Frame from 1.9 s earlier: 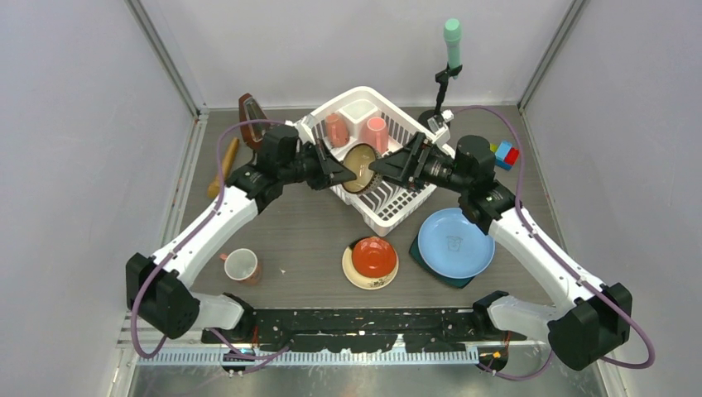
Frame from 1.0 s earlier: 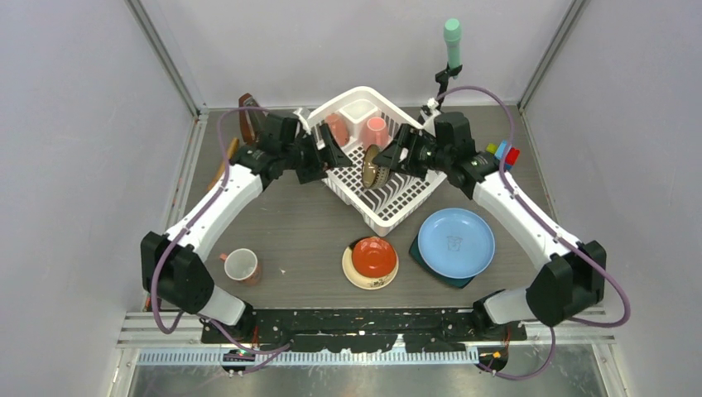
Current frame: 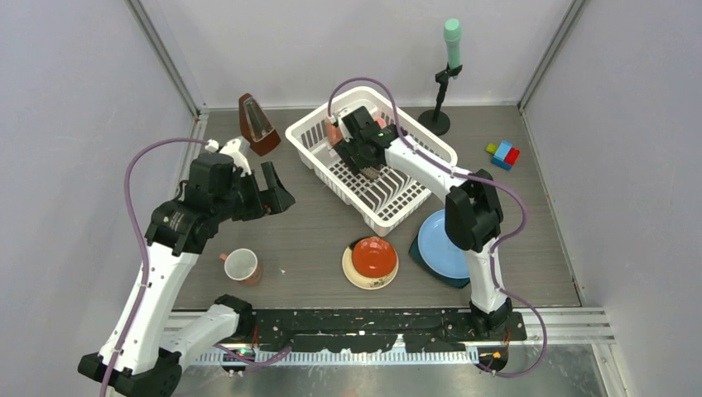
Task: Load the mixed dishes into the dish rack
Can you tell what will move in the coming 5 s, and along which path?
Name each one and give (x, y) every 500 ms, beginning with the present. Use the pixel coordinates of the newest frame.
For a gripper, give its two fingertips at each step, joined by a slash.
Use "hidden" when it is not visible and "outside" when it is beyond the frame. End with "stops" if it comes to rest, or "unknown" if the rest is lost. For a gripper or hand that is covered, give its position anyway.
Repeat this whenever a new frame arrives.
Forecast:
brown ceramic bowl: (366, 166) (359, 161) (355, 166) (350, 173) (349, 172) (346, 169) stops
patterned pink mug with white interior: (242, 267) (242, 267) (242, 267) (242, 267) (242, 267) (242, 267) (242, 267) (246, 267) (265, 252) (311, 211) (335, 175)
robot's left gripper: (263, 205)/(293, 198) (259, 209)/(290, 202) (259, 210)/(290, 203) (250, 219)/(280, 211) (234, 236)/(263, 224) (236, 260)/(262, 244) (233, 259)/(256, 243) (252, 261)/(262, 255) (266, 247)/(267, 246) (313, 201)/(314, 201) (323, 172)/(323, 172)
robot's right gripper: (356, 167)/(373, 153) (350, 160)/(366, 145) (339, 165)/(361, 147) (339, 162)/(362, 149) (345, 178)/(362, 173) (343, 180)/(357, 176) (336, 179)/(351, 175) (339, 164)/(357, 158) (358, 166)/(378, 159) (367, 193)/(391, 190) (373, 161)/(386, 175)

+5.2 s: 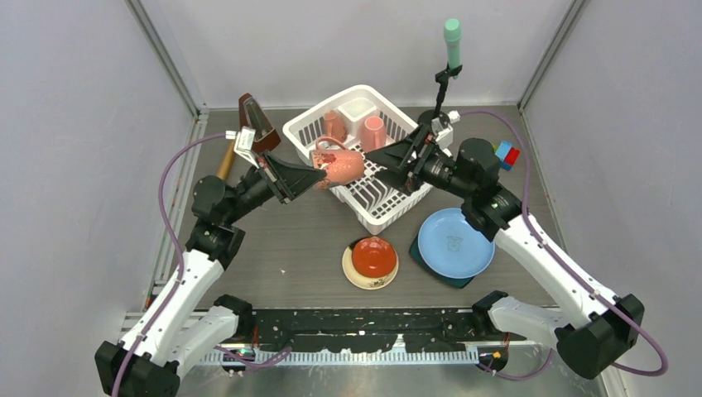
patterned pink mug with white interior: (338, 166) (349, 158) (360, 150) (372, 142) (371, 147) (373, 154) stops
robot's left gripper: (323, 169)/(324, 170) (332, 168)/(333, 169) (335, 165)/(335, 166) (311, 167)/(328, 167) (308, 186)/(335, 178) (299, 190)/(328, 185) (296, 191)/(325, 187) (296, 191)/(325, 188) (295, 192)/(325, 188) (294, 173)/(324, 162) (298, 169)/(324, 157)
robot's right gripper: (367, 156)/(375, 173) (358, 149)/(360, 170) (357, 153)/(358, 169) (375, 135)/(390, 148) (365, 148)/(387, 143) (366, 152)/(385, 141) (365, 156)/(384, 146) (360, 155)/(379, 146) (358, 152)/(384, 141) (395, 133)/(429, 135) (432, 164)/(463, 180)

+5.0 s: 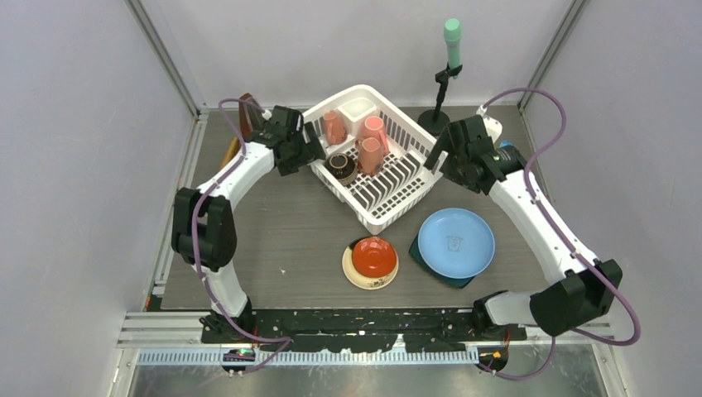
brown ceramic bowl: (341, 167) (327, 182) (314, 195) (308, 195) stops
patterned pink mug with white interior: (370, 156) (356, 169) (343, 181) (335, 179) stops
white dish rack: (367, 157) (354, 170) (341, 182) (331, 179) (325, 178) stops
small salmon cup: (335, 127) (319, 141) (305, 154) (292, 156) (284, 157) stops
plain pink mug: (373, 134) (359, 145) (345, 156) (333, 154) (325, 152) stops
small orange-red dish: (374, 257) (373, 270) (373, 282) stops
cream plate: (370, 263) (371, 278) (373, 291) stops
light blue plate: (455, 242) (455, 242) (455, 242) (455, 242) (455, 242) (455, 242) (455, 242) (454, 241) (444, 226) (436, 213) (435, 212)
square teal plate: (448, 251) (448, 251) (448, 251) (448, 251) (448, 251) (448, 251) (448, 251) (447, 250) (437, 235) (430, 221) (430, 219)
robot's left gripper: (299, 169)/(324, 157) (305, 173)/(311, 169) (284, 194)/(291, 190) (272, 203)/(290, 192) (266, 193)/(297, 183) (264, 208)/(296, 204) (290, 226)/(318, 230) (291, 231)/(317, 240) (284, 229)/(312, 238) (282, 229)/(311, 237) (283, 226)/(311, 233)
robot's right gripper: (432, 165)/(463, 181) (411, 174)/(438, 191) (390, 180)/(414, 196) (375, 168)/(400, 182) (413, 149)/(440, 163) (450, 207)/(481, 223) (463, 240)/(491, 264) (448, 262)/(472, 287) (432, 247)/(451, 271) (424, 228)/(444, 251) (457, 229)/(481, 249)

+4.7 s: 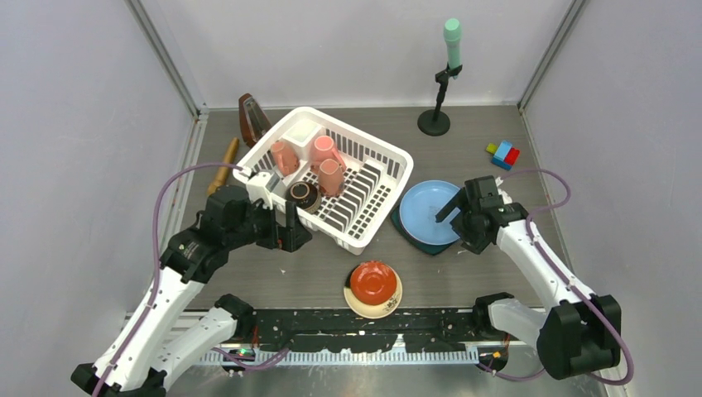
light blue plate: (435, 212) (435, 212) (434, 211) (443, 203) (456, 207) (474, 208) (487, 207) (486, 207) (486, 207) (486, 207) (485, 185)
robot's right gripper: (439, 222)/(463, 244) (463, 232)/(482, 248) (457, 223)/(469, 233) (472, 223)/(472, 223) (484, 186)/(484, 186) (475, 177)/(477, 178) (468, 195)/(497, 216) (480, 218)/(498, 248) (478, 216)/(485, 248) (483, 216)/(484, 246) (484, 227)/(484, 230)

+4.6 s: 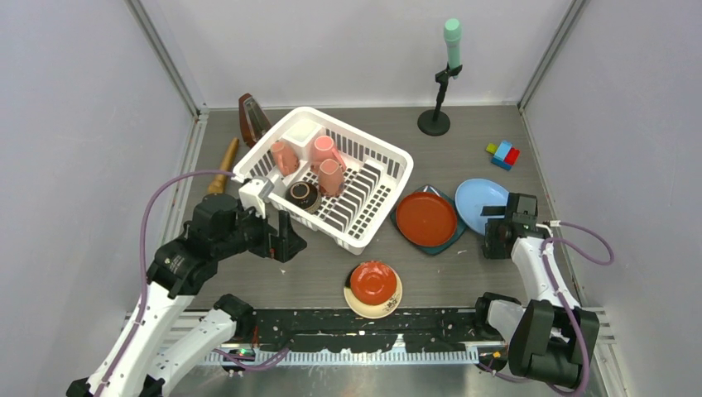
light blue plate: (486, 207) (485, 176) (483, 144) (421, 124) (380, 138) (363, 148) (372, 153) (373, 154) (370, 159) stops
robot's left gripper: (278, 231)/(307, 242) (276, 230)/(305, 240) (270, 224)/(301, 236) (265, 221)/(297, 232) (257, 218)/(291, 226) (256, 224)/(290, 231) (265, 222)/(298, 231) stops
robot's right gripper: (483, 217)/(484, 246) (484, 228)/(484, 228) (506, 191)/(506, 192) (450, 147)/(451, 148) (410, 142)/(411, 142) (397, 138)/(397, 137) (389, 139)/(390, 138) (386, 143)/(387, 143) (390, 164)/(405, 147) (388, 151)/(411, 134) (382, 163)/(409, 144)

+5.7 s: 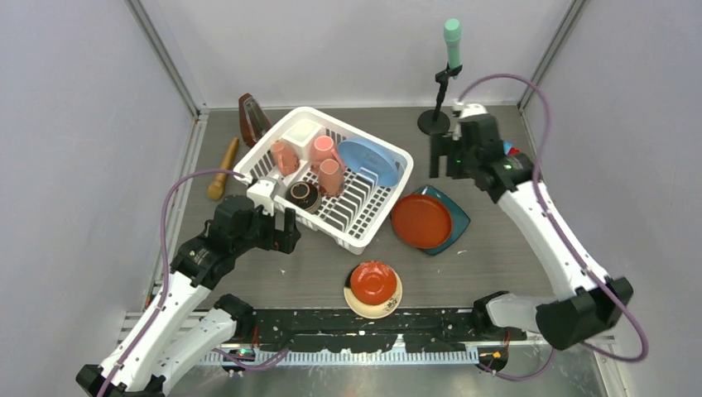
round red plate: (421, 220) (421, 220) (421, 220) (426, 215) (446, 188) (471, 153) (434, 163) (396, 174) (366, 182) (367, 182) (372, 178)
robot's left gripper: (268, 224)/(300, 233) (270, 225)/(302, 234) (273, 226)/(304, 236) (275, 227)/(305, 237) (275, 228)/(305, 238) (276, 228)/(306, 238) (292, 214)/(320, 223) (326, 187)/(348, 190) (340, 183)/(341, 183) (340, 181)/(341, 181) (344, 177)/(350, 178)
robot's right gripper: (430, 167)/(464, 164) (454, 204)/(469, 217) (449, 213)/(460, 223) (441, 216)/(449, 223) (480, 200)/(480, 200) (502, 172)/(502, 172) (439, 160)/(439, 160) (411, 170)/(411, 170) (389, 184)/(411, 178) (397, 175)/(418, 173) (389, 173)/(391, 173)

